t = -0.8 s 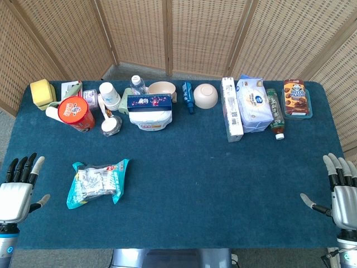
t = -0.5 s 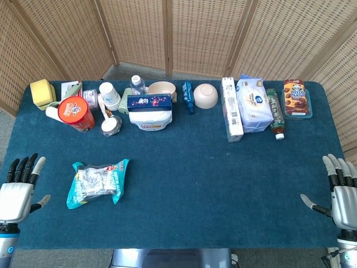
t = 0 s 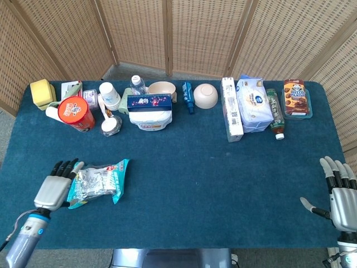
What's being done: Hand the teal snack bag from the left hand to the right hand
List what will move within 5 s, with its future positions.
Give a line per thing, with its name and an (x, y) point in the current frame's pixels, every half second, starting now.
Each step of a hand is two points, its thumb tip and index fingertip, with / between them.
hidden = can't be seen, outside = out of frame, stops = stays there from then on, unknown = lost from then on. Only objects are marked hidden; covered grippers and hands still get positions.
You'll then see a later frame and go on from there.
teal snack bag: (98, 183) (102, 182) (107, 180) (117, 177) (136, 182) (156, 190) (171, 193) (182, 191) (187, 189) (190, 190) (190, 192)
left robot hand: (77, 200)/(83, 162) (87, 199)/(94, 168) (92, 196)/(97, 170) (100, 193)/(105, 169) (117, 196)/(122, 172) (136, 201)/(143, 177) (152, 204)/(159, 179) (163, 202)/(169, 178) (168, 200)/(174, 176) (170, 201)/(176, 176) (169, 201)/(177, 176)
right robot hand: (301, 198)/(321, 159) (301, 199)/(320, 160) (300, 201)/(318, 161) (286, 204)/(298, 164) (264, 204)/(271, 163) (242, 199)/(248, 159) (230, 197)/(236, 157) (225, 201)/(229, 161) (219, 201)/(221, 164) (218, 198)/(216, 169) (220, 194)/(219, 184)

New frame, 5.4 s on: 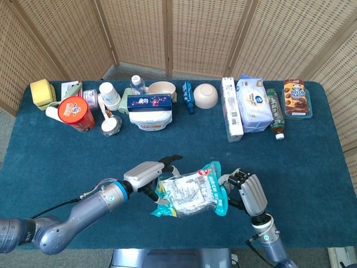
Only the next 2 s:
teal snack bag: (190, 192) (200, 186) (210, 184) (210, 179) (201, 176)
left robot hand: (168, 203)/(178, 176) (150, 191)/(163, 144) (107, 181)/(115, 134) (63, 185)/(62, 139) (51, 193)/(46, 148)
right robot hand: (221, 194)/(219, 183) (225, 188)/(222, 180) (226, 182)/(223, 176) (220, 179)/(218, 172) (214, 176)/(212, 170)

